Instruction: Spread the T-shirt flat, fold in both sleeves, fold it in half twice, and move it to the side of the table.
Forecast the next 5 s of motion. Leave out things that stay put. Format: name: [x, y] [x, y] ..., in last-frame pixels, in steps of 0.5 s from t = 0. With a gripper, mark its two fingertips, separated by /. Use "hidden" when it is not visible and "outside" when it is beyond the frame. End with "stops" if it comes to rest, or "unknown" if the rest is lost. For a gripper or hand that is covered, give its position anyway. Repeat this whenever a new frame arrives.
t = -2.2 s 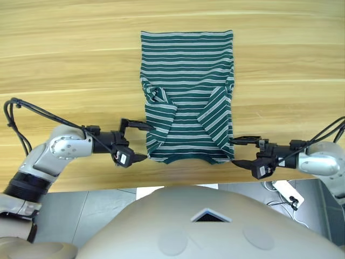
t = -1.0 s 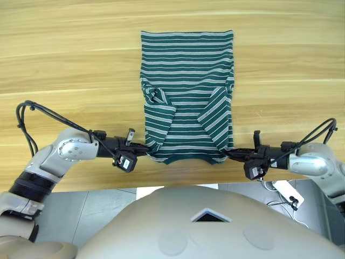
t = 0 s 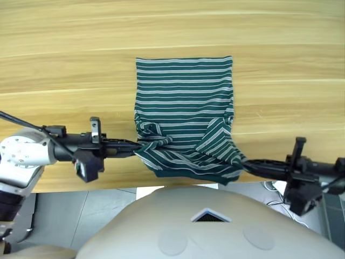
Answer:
green striped T-shirt: [187, 119] [186, 106] [186, 94] [185, 81] [185, 79] [188, 95] [190, 106] [196, 103] [207, 99] [213, 96] [213, 96]
left gripper: [143, 145]/[142, 149] [145, 115]/[143, 119] [147, 85]/[145, 89] [149, 55]/[147, 59] [103, 0]/[89, 0] [106, 0]/[92, 0] [108, 0]/[93, 0] [114, 0]/[98, 0] [122, 0]/[104, 0] [136, 20]/[119, 23] [158, 71]/[145, 82]
right gripper: [240, 162]/[241, 166] [237, 122]/[236, 129] [234, 83]/[231, 93] [231, 44]/[225, 57] [222, 50]/[211, 80] [216, 108]/[214, 138] [158, 96]/[160, 128] [145, 53]/[140, 80] [173, 22]/[156, 42] [200, 24]/[179, 40] [223, 75]/[211, 94]

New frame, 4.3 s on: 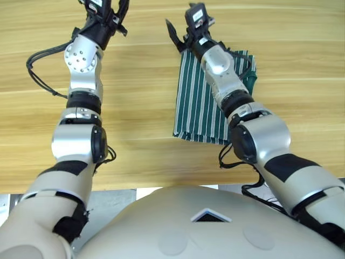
green striped T-shirt: [213, 96] [213, 96] [213, 96] [213, 96] [213, 96] [212, 96] [211, 95] [210, 93] [209, 91] [211, 85] [212, 83]
left gripper: [127, 0]/[108, 0] [149, 51]/[135, 58] [171, 102]/[161, 116] [181, 121]/[174, 137] [182, 121]/[176, 134] [177, 128]/[175, 132] [177, 110]/[175, 113] [178, 86]/[176, 89] [178, 65]/[178, 69] [177, 56]/[181, 61] [177, 52]/[180, 66]
right gripper: [191, 3]/[165, 19] [214, 54]/[198, 73] [236, 106]/[231, 127] [242, 129]/[243, 145] [238, 133]/[241, 140] [236, 134]/[239, 138] [239, 121]/[241, 125] [242, 104]/[244, 108] [247, 87]/[247, 92] [253, 70]/[248, 81] [266, 29]/[245, 54]

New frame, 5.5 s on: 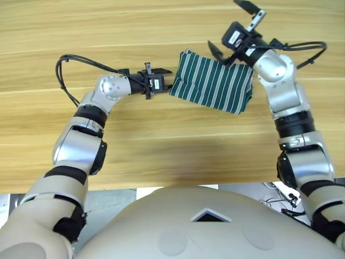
green striped T-shirt: [212, 83] [212, 83] [212, 83] [212, 83] [214, 83] [232, 84] [270, 87] [308, 91] [311, 91] stops
left gripper: [173, 72]/[173, 86] [165, 56]/[165, 70] [173, 57]/[174, 72] [181, 71]/[179, 85] [186, 80]/[183, 93] [171, 66]/[164, 77] [130, 33]/[116, 38] [89, 0]/[67, 0] [98, 7]/[82, 8] [104, 12]/[91, 15] [107, 15]/[94, 20]
right gripper: [233, 0]/[208, 40] [197, 17]/[182, 55] [195, 21]/[180, 56] [192, 20]/[177, 55] [197, 19]/[181, 54] [229, 24]/[208, 55] [283, 38]/[254, 64] [337, 52]/[300, 73] [269, 20]/[233, 42] [232, 5]/[198, 25] [244, 19]/[215, 26]

